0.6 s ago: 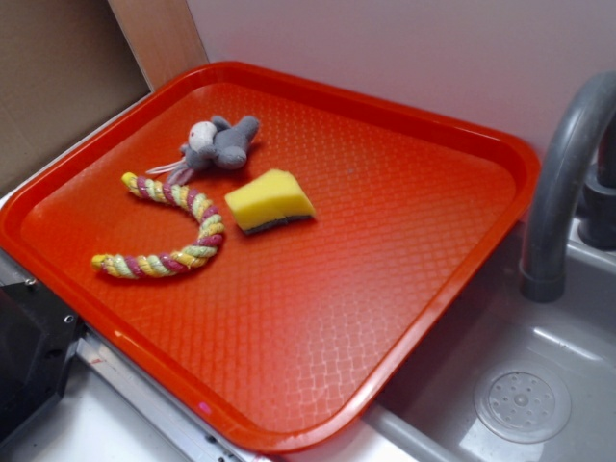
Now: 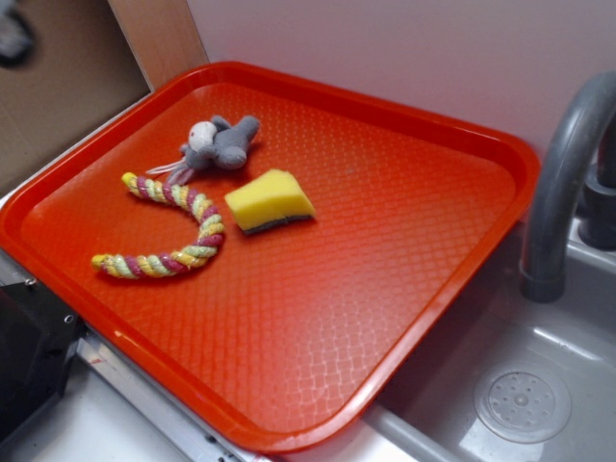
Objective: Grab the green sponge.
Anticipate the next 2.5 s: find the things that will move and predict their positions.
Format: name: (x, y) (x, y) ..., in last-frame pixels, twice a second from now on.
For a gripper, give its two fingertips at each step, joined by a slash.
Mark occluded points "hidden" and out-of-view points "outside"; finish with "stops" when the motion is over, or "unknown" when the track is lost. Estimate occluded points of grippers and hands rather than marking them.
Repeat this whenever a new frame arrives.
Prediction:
yellow and green sponge: (269, 202) (269, 202) (269, 202) (269, 202) (266, 197) (253, 162)
robot's right gripper: outside/(27, 41) (131, 65)/(169, 86) (233, 150)/(262, 186) (249, 186)/(276, 227) (247, 195)/(269, 227) (234, 171)/(251, 195)

